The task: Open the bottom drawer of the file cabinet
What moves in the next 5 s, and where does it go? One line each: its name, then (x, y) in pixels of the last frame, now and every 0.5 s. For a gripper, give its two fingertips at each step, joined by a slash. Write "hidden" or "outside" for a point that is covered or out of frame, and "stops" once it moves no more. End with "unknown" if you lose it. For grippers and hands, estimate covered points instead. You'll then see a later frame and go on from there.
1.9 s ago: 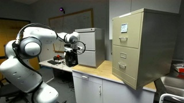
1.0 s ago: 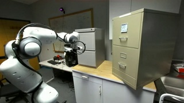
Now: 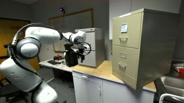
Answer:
gripper: (82, 62)/(79, 59) (94, 63)/(91, 59) (104, 66)/(102, 61) (112, 67)/(111, 62) (116, 69)/(117, 63) (120, 69)/(122, 63) (120, 71)/(122, 66) (120, 69)/(122, 65) (120, 67)/(120, 65) stops

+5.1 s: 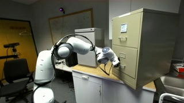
beige file cabinet drawer: (124, 61) (123, 61) (121, 63) (119, 64) (117, 66) (116, 67) (114, 67) (113, 68) stops
gripper: (119, 66)/(120, 65) (117, 67)/(118, 65) (113, 68)/(114, 66) (109, 69)/(109, 67) (105, 70)/(105, 68) (101, 71)/(102, 69) (97, 74)/(99, 70) (92, 78)/(97, 71) (91, 77)/(96, 71) stops

